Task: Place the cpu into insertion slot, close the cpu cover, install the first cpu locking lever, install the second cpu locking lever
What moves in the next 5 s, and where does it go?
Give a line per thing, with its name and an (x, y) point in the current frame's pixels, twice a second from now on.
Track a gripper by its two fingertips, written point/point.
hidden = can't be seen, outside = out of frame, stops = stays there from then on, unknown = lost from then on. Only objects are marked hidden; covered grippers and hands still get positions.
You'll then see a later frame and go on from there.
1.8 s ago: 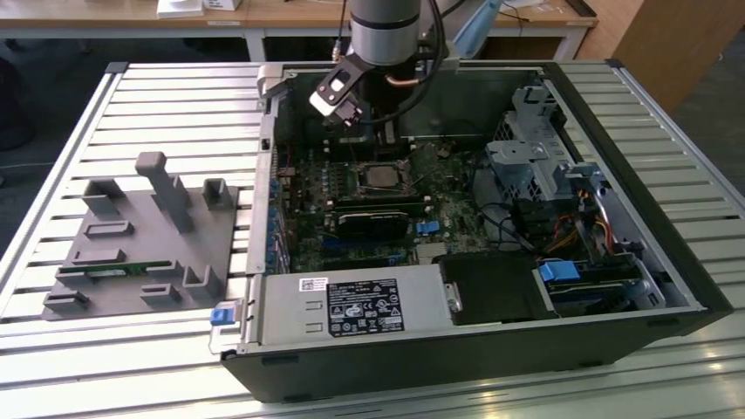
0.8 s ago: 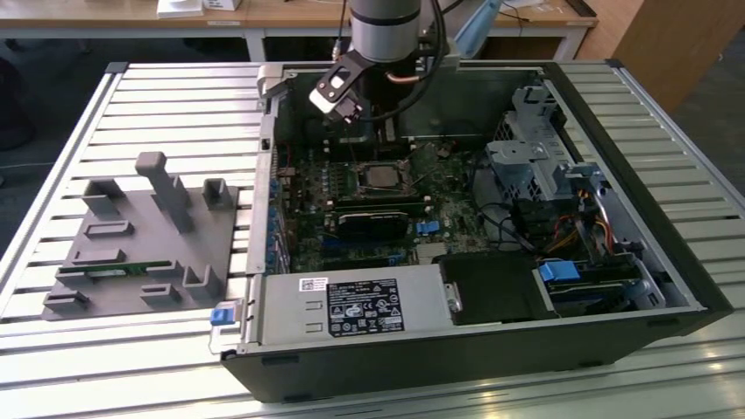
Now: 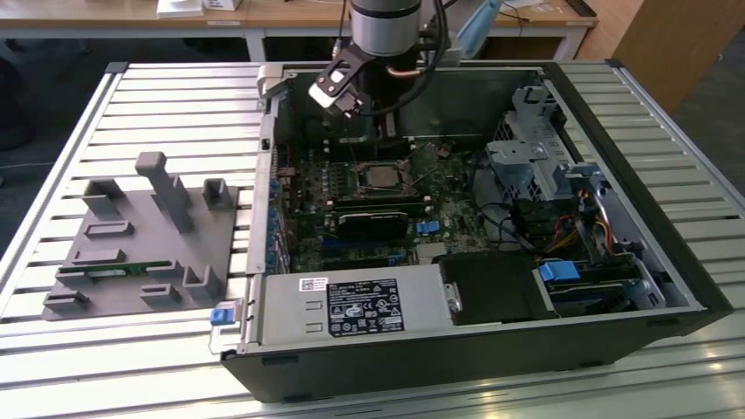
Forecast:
gripper: (384, 162)/(384, 162) (384, 161)/(384, 161) (385, 164)/(385, 164) (387, 165)/(387, 165) (397, 165)/(397, 164) (401, 163)/(401, 163) (402, 160)/(402, 159) (408, 159)/(408, 159) (412, 159)/(412, 159) (416, 160)/(416, 159) (421, 160)/(421, 160)

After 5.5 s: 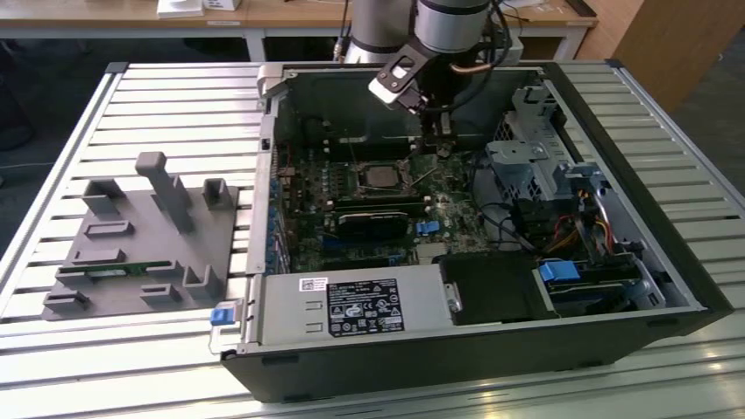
gripper: (427, 160)/(427, 160) (430, 160)/(430, 159) (432, 158)/(432, 158) (436, 157)/(436, 157) (440, 157)/(440, 156) (444, 156)/(444, 156) (446, 157)/(446, 156) (446, 158)/(446, 158) (444, 159)/(444, 159) (438, 160)/(438, 159) (433, 160)/(432, 160)

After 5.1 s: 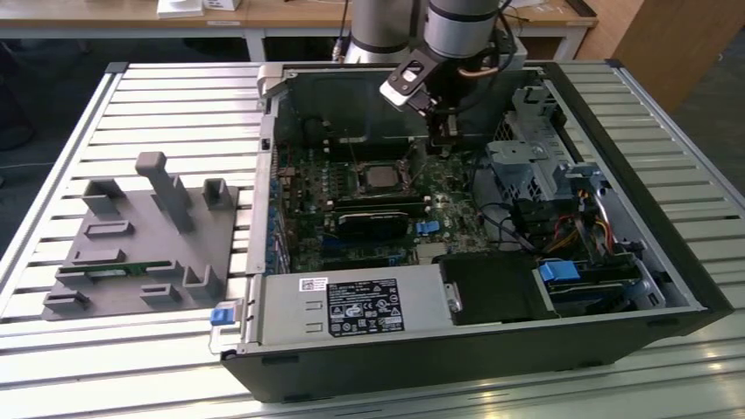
metal cpu locking lever: (409, 151) (407, 150) (405, 150) (404, 150) (403, 149) (401, 149) (399, 150) (397, 150) (395, 151) stops
gripper: (432, 160)/(432, 160) (428, 161)/(428, 160) (425, 161)/(425, 161) (422, 162)/(421, 162) (418, 163)/(418, 162) (414, 164)/(414, 163) (411, 164)/(411, 164) (410, 167)/(409, 166) (403, 169)/(403, 169) (399, 170)/(399, 170) (392, 173)/(391, 173)

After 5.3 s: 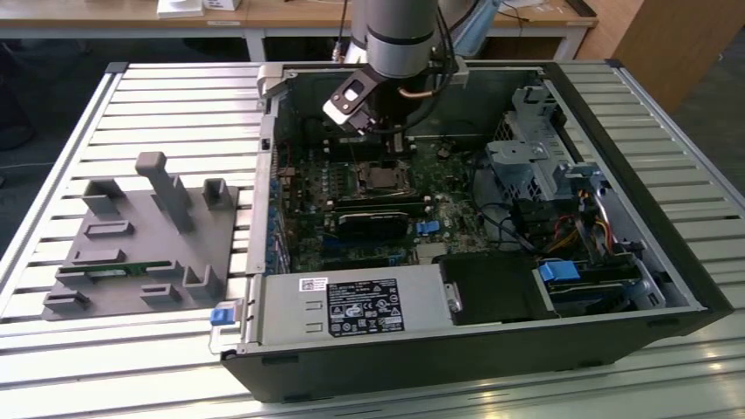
gripper: (387, 174)/(387, 174) (382, 175)/(381, 175) (377, 177)/(377, 177) (375, 180)/(375, 179) (374, 181)/(374, 181) (374, 182)/(374, 182) (373, 183)/(373, 182) (376, 183)/(376, 183) (378, 182)/(378, 181) (377, 180)/(377, 179) (369, 180)/(369, 180)

